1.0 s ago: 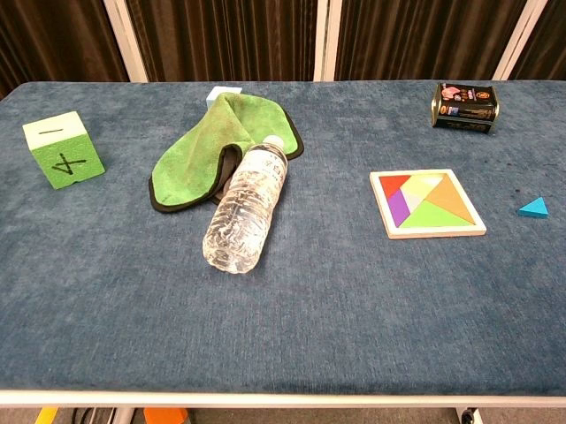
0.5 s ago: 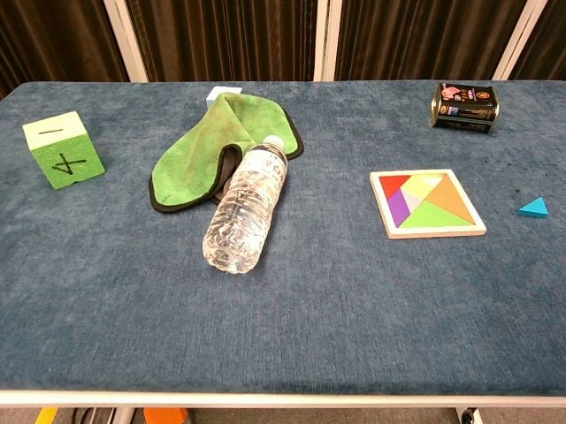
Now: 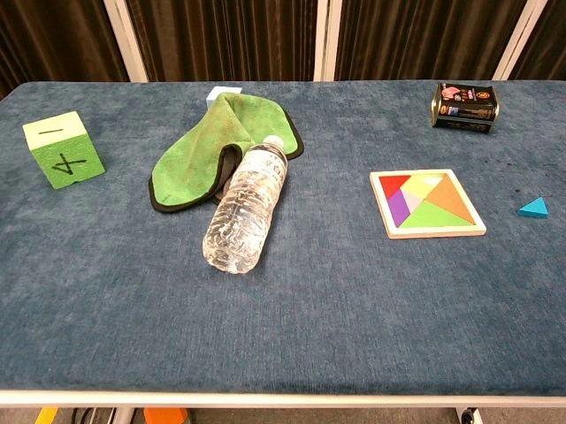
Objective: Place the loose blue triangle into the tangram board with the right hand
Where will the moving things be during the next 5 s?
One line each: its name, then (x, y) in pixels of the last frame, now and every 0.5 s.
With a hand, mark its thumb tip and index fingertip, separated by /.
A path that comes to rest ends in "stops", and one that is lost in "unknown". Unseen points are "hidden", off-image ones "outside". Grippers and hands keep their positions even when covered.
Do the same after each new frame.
blue triangle piece: (535, 208) (535, 208) (535, 208) (535, 208) (535, 208) (536, 209) (537, 211) (531, 198) (517, 165) (493, 158) (452, 169)
right hand: outside (564, 224)/(521, 164) (564, 226)/(510, 165) (556, 226)/(508, 186) (552, 223)/(516, 197) (552, 222)/(523, 202) (550, 221)/(527, 205) (542, 208)/(522, 192) (527, 175)/(509, 159) (501, 168)/(487, 151) (460, 178)/(449, 161)

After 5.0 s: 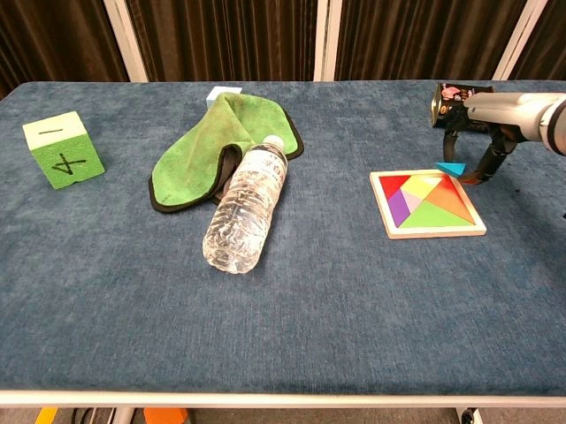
blue triangle piece: (452, 169) (441, 171) (435, 167) (439, 171) (432, 172) (430, 174) (430, 174) stops
right hand: (460, 178)/(449, 161) (447, 181)/(441, 164) (439, 176)/(436, 160) (441, 181)/(440, 165) (436, 182)/(434, 166) (434, 183)/(431, 167) (434, 184)/(431, 168) (436, 183)/(428, 166) (424, 163)/(412, 141) (434, 174)/(421, 164) (435, 183)/(421, 174)

